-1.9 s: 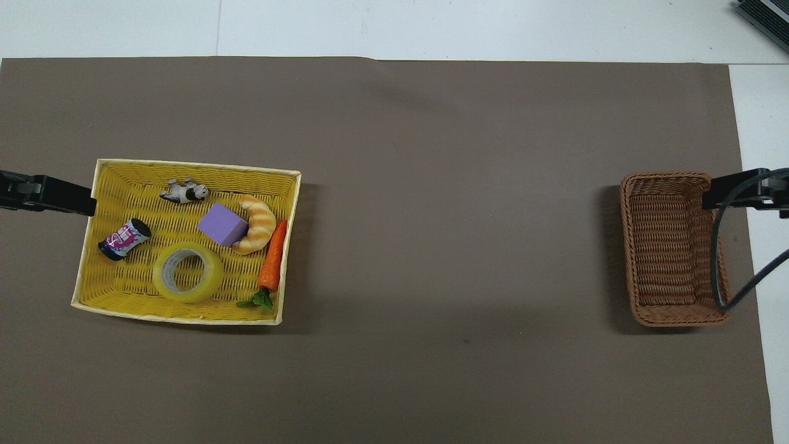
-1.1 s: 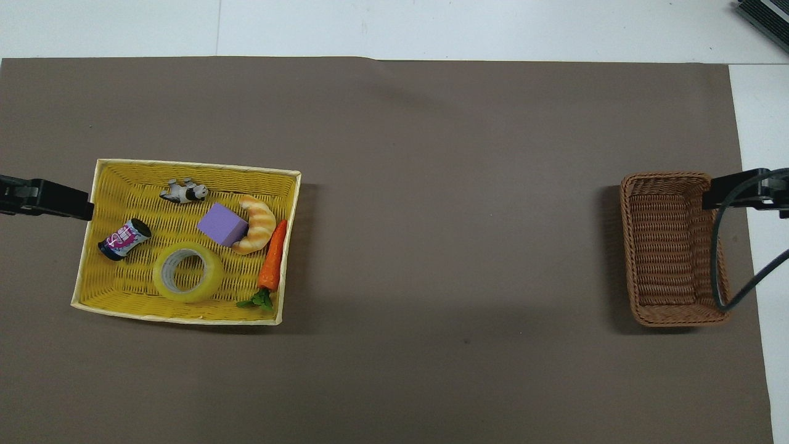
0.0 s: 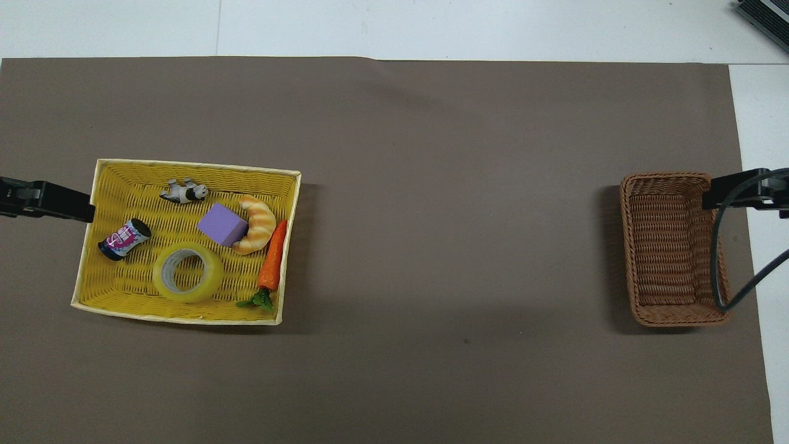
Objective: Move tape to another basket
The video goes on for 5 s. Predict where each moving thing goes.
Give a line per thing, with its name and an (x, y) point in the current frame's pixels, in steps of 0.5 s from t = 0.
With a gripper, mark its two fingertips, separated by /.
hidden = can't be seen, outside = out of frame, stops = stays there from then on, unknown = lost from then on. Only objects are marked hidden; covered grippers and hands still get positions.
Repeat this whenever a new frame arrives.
yellow tape roll: (187, 273) (187, 273) (187, 273) (187, 273) (187, 273) (187, 273) (187, 273) (187, 275) (186, 284) (178, 275) (137, 238)
robot's left gripper: (87, 215)/(16, 211) (104, 234)/(37, 230) (142, 259)/(84, 256) (172, 270)/(122, 268) (192, 272)/(146, 269) (181, 278)/(137, 274) (177, 282)/(153, 280) (174, 281)/(158, 279) (170, 279)/(160, 277) (150, 262)/(139, 261) (116, 237)/(103, 237)

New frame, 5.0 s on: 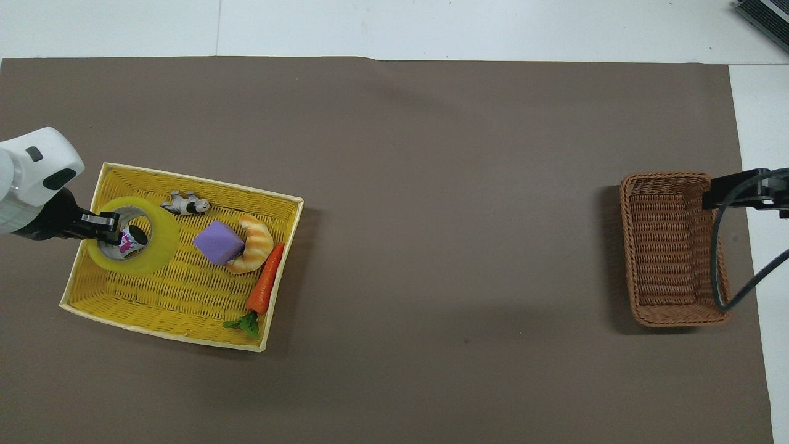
yellow tape roll: (133, 236) (132, 220) (155, 214) (179, 215) (334, 249) (403, 246) (416, 227) (431, 229) (451, 229) (469, 223) (475, 223)
robot's left gripper: (113, 235)/(100, 234) (100, 219)/(86, 222) (147, 220)/(133, 223) (237, 237)/(223, 241) (318, 258)/(305, 262) (385, 251)/(374, 256) (399, 230)/(388, 236) (417, 239)/(406, 244) (438, 232)/(427, 238) (456, 231)/(444, 236) (462, 227)/(445, 236)
robot's right gripper: (783, 209)/(710, 200) (786, 208)/(713, 200) (784, 212)/(713, 202) (657, 201)/(602, 186) (520, 195)/(475, 165) (481, 206)/(440, 170) (507, 232)/(464, 209) (508, 229)/(469, 209) (510, 231)/(472, 216) (508, 236)/(476, 225) (496, 234)/(487, 230)

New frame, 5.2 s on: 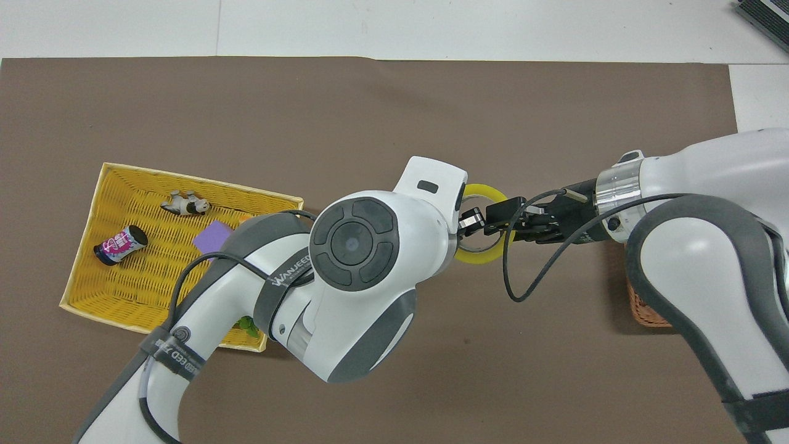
yellow tape roll: (475, 223) (486, 222) (488, 222) (561, 220) (637, 223) (686, 230) (676, 232) (672, 239) stops
robot's left gripper: (472, 224)/(439, 239) (483, 220)/(431, 246) (446, 190)/(394, 223) (357, 183)/(304, 209) (260, 184)/(209, 204) (202, 191)/(146, 201) (140, 206)/(80, 210) (87, 224)/(16, 224) (74, 230)/(1, 231) (77, 235)/(5, 235) (83, 237)/(9, 235)
robot's right gripper: (496, 232)/(492, 230) (496, 230)/(494, 229) (492, 233)/(490, 233) (569, 226)/(568, 225) (694, 233)/(693, 233) (690, 235)/(689, 235) (684, 241)/(683, 241) (686, 247)/(671, 242) (732, 212)/(691, 206) (733, 198)/(681, 191) outside/(734, 201)

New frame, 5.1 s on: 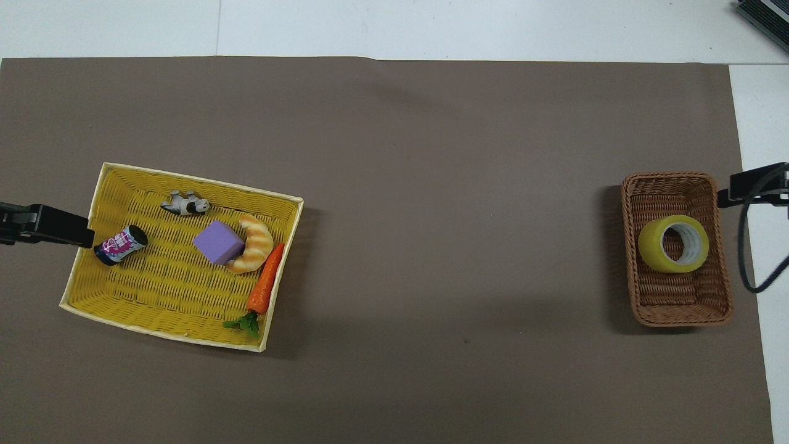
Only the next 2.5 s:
robot's right gripper: outside/(742, 203) outside/(758, 229) outside/(747, 232) outside/(722, 235) outside/(724, 231) outside/(726, 228)

